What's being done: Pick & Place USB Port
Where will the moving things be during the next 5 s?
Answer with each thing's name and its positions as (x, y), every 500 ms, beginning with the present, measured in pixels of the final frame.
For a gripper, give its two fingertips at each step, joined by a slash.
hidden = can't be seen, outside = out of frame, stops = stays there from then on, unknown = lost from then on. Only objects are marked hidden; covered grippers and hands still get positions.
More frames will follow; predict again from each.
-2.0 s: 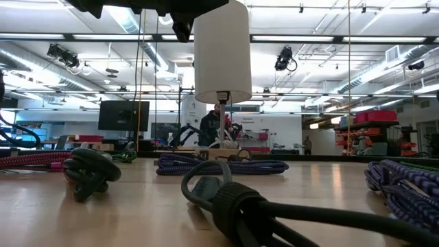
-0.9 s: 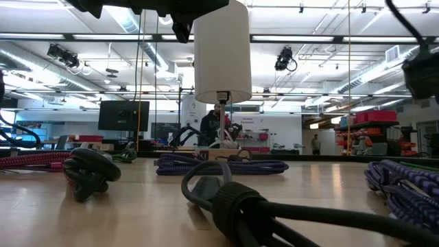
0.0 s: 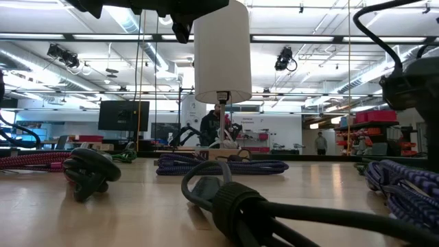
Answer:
green braided cable: (406, 165) (392, 126) (335, 22) (277, 3) (246, 6) (241, 7) (239, 8) (234, 11) (234, 10) (241, 5) (246, 4)
robot's right gripper: (435, 193)/(437, 194) (389, 127)/(389, 127) outside outside outside outside outside outside outside outside outside

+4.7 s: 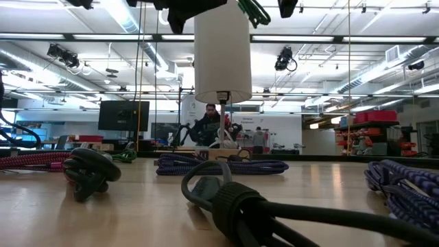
green braided cable: (247, 3) (246, 5) (207, 5) (114, 3) hidden hidden hidden hidden hidden hidden hidden
robot's right gripper: outside outside outside outside outside outside outside outside outside/(238, 1) (238, 1)/(238, 6) (238, 0)/(238, 6)

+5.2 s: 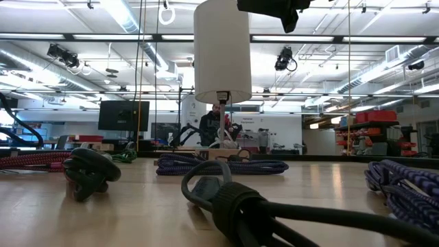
green braided cable: (110, 156) (110, 156) (110, 156) (110, 156) (110, 156) (110, 156) (110, 156) (93, 132) (71, 101) (50, 71) (21, 49)
robot's left gripper: outside outside outside (91, 102)/(89, 104) (121, 108)/(116, 112) (120, 129)/(115, 133) (121, 149)/(116, 153) (122, 160)/(118, 163) (116, 146)/(116, 146) (76, 79)/(76, 79) outside
robot's right gripper: (238, 0)/(238, 6) (238, 1)/(238, 6) (238, 1)/(238, 7) (237, 2)/(238, 8) (237, 2)/(238, 8) (237, 2)/(238, 8) (237, 2)/(238, 7) (237, 2)/(238, 8) (239, 8)/(239, 13) (240, 11)/(240, 16) (239, 12)/(240, 17)

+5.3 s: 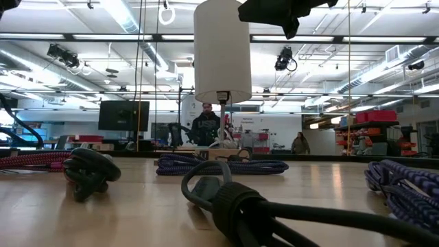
red braided cable: (31, 162) (31, 162) (31, 162) (31, 162) (31, 162) (31, 162) (31, 162) (31, 162) (30, 161) (26, 80) hidden
robot's left gripper: outside outside outside outside outside (5, 125)/(2, 124) (43, 133)/(37, 131) (20, 168)/(6, 172) (2, 175)/outside (22, 101)/(21, 101) outside
robot's right gripper: (239, 12)/(240, 17) (237, 18)/(239, 23) (237, 22)/(238, 26) stops

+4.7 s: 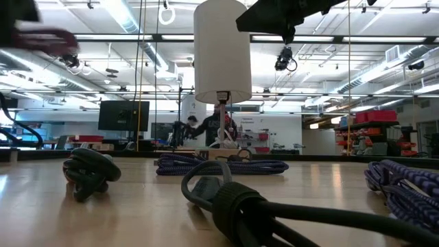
short black USB cable: (233, 156) (233, 156) (233, 156) (233, 156) (233, 156) (233, 156) (233, 156) (233, 156) (233, 156) (217, 146) (201, 136)
robot's left gripper: (6, 48)/(4, 46) outside outside outside outside (105, 63)/(104, 61) (202, 92)/(204, 90) (218, 154)/(223, 152) (229, 158)/(238, 153) (229, 176)/(232, 175) (204, 161)/(205, 161)

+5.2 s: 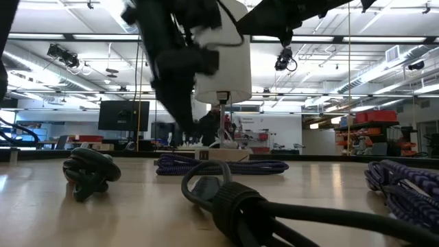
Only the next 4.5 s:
robot's left gripper: (194, 133)/(194, 132) (186, 24)/(186, 23) outside outside outside outside outside outside outside outside
robot's right gripper: (237, 28)/(238, 32) (237, 28)/(238, 32) (233, 9)/(233, 15) outside outside outside outside outside outside outside

